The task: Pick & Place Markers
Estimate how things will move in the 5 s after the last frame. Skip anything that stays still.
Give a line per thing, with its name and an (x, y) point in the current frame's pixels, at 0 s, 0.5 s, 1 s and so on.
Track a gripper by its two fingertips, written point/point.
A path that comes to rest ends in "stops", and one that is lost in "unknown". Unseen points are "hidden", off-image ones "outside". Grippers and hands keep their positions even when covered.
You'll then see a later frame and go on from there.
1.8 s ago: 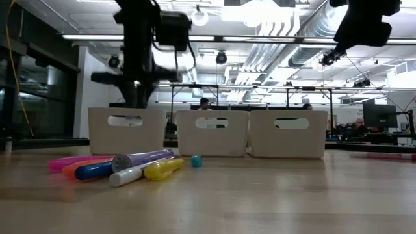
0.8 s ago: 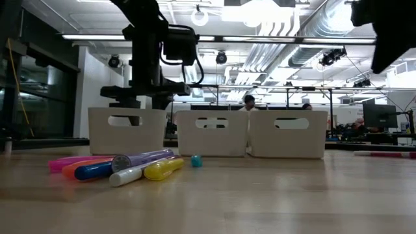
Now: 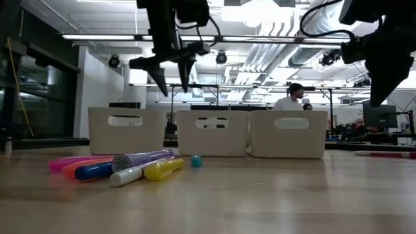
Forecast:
robot's left gripper: (167, 91)/(185, 87) (173, 85)/(190, 79) (173, 85)/(190, 79) (167, 85)/(183, 81) (184, 70)/(195, 60) (192, 61)/(194, 48) (188, 62)/(187, 50) stops
robot's right gripper: (375, 105)/(375, 107) (361, 105)/(362, 108) (360, 107)/(361, 110) (361, 116)/(363, 118) (373, 134)/(375, 134) (380, 151)/(386, 149) (375, 162)/(383, 161) (386, 164)/(391, 162) (400, 165)/(402, 162) (402, 163)/(402, 163) (396, 162)/(396, 162)

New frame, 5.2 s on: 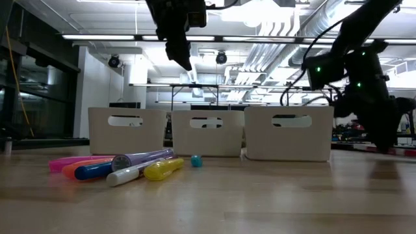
red marker: (387, 150) (380, 133) (339, 96) (301, 45) (290, 37) (278, 28) (271, 25) (270, 27) (268, 31) (245, 59) (213, 93)
robot's left gripper: (189, 62)/(187, 49) (216, 48)/(218, 33) (239, 31)/(244, 13) (252, 9)/outside (266, 4)/outside (266, 6)/outside (272, 13)/outside (275, 4)/(276, 1) (275, 3)/outside (249, 52)/(251, 50) (215, 82)/(217, 80)
robot's right gripper: (388, 154)/(388, 154) (364, 132)/(364, 132) (331, 95)/(331, 95) (296, 43)/(296, 43) (287, 23)/(287, 23) (273, 17)/(273, 17) (266, 20)/(266, 20) (266, 22)/(266, 22) (268, 17)/(266, 25) (291, 33)/(290, 47) (302, 38)/(301, 51)

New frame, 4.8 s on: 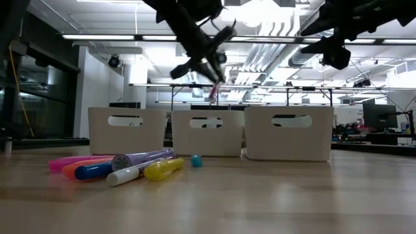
red marker: (214, 90) (210, 99) (209, 110) hidden hidden hidden hidden hidden hidden hidden hidden
robot's left gripper: (224, 76)/(226, 74) (215, 89)/(217, 88) (215, 101)/(217, 100) (211, 103)/(223, 97) (214, 95)/(226, 88) (209, 68)/(221, 60) (173, 58)/(187, 49) (158, 55)/(176, 43) (141, 112)/(169, 105) (133, 121)/(163, 117) (125, 138)/(155, 136)
robot's right gripper: (300, 35)/(300, 49) (303, 40)/(303, 53) (305, 43)/(305, 56) (305, 45)/(305, 58) (307, 48)/(307, 60) (307, 47)/(307, 60) (309, 46)/(309, 59) (312, 50)/(313, 64) (315, 48)/(314, 62) stops

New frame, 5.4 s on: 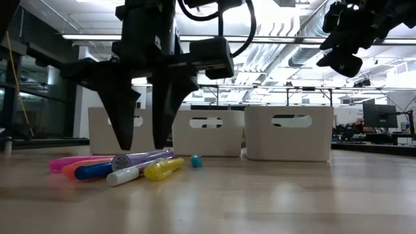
purple highlighter: (142, 160) (142, 160) (150, 162) (155, 162) (157, 162) (157, 162) (158, 162) (158, 162) (177, 140) (227, 82) (288, 34)
white-ended marker: (138, 172) (137, 172) (162, 172) (183, 175) (191, 176) stops
yellow highlighter: (163, 169) (163, 169) (181, 170) (204, 171) (213, 172) stops
teal highlighter: (196, 161) (196, 161) (198, 161) (207, 160) (210, 159) stops
blue Expo marker: (117, 167) (116, 167) (122, 167) (118, 167) (116, 166) (115, 166) (115, 166) (115, 166) (102, 164) (106, 165) (111, 165)
orange highlighter: (95, 166) (94, 166) (93, 166) (92, 166) (91, 166) (91, 166) (91, 166) (91, 166) (80, 164) stops
pink highlighter: (83, 162) (83, 162) (85, 162) (85, 162) (85, 162) (85, 162) (85, 162) (85, 162) (76, 161) stops
robot's left gripper: (127, 137)/(157, 134) (130, 144)/(155, 143) (139, 143)/(157, 141) (139, 172)/(157, 172) (143, 174)/(159, 174) (147, 179)/(162, 180) (142, 187)/(153, 188) (142, 187)/(150, 188) (161, 143)/(168, 144) (214, 81)/(222, 79) (289, 25)/(296, 20)
robot's right gripper: (320, 49)/(317, 62) (319, 50)/(317, 63) (320, 50)/(317, 63) (325, 56)/(323, 69) (328, 59)/(325, 71) (329, 58)/(326, 71) (330, 59)/(328, 72) (331, 61)/(328, 73) (331, 60)/(328, 73) (331, 41)/(325, 56) (334, 9)/(322, 28)

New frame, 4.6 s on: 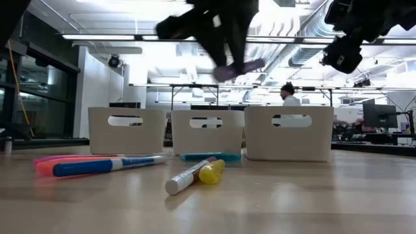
purple highlighter: (239, 69) (301, 25) (317, 18) (324, 12) (321, 16) (315, 32) (302, 63) (289, 94) (279, 120) (286, 122) hidden
robot's left gripper: (227, 69)/(235, 67) (298, 18)/(305, 13) (313, 7)/(319, 1) outside outside (298, 25)/(319, 7) (217, 30)/(234, 24) (192, 23)/(204, 27) (190, 26)/(199, 33) stops
robot's right gripper: (332, 32)/(325, 49) (333, 8)/(321, 26) outside/(312, 7) outside/(304, 2) outside (303, 14)/(301, 17) (290, 49)/(289, 53) (264, 105)/(266, 107) (265, 115)/(268, 118) (269, 117)/(272, 120) (265, 109)/(275, 121)

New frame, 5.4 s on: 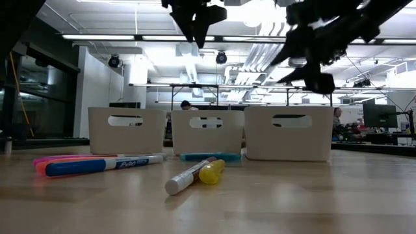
robot's left gripper: (189, 35)/(199, 40) (186, 45)/(200, 44) (192, 44)/(201, 39) (214, 67)/(218, 59) (222, 97)/(225, 85) (224, 105)/(226, 104) (218, 106)/(220, 106) (212, 106)/(214, 106) (199, 125)/(200, 126) (212, 137)/(215, 138) (213, 139)/(216, 144)
robot's right gripper: (269, 68)/(274, 82) (296, 25)/(296, 41) (321, 2)/(316, 20) outside/(320, 17) outside/(320, 17) (329, 1)/(321, 20) (329, 2)/(321, 20) (329, 3)/(322, 22) (331, 6)/(324, 25) (330, 8)/(323, 26) (329, 11)/(323, 28)

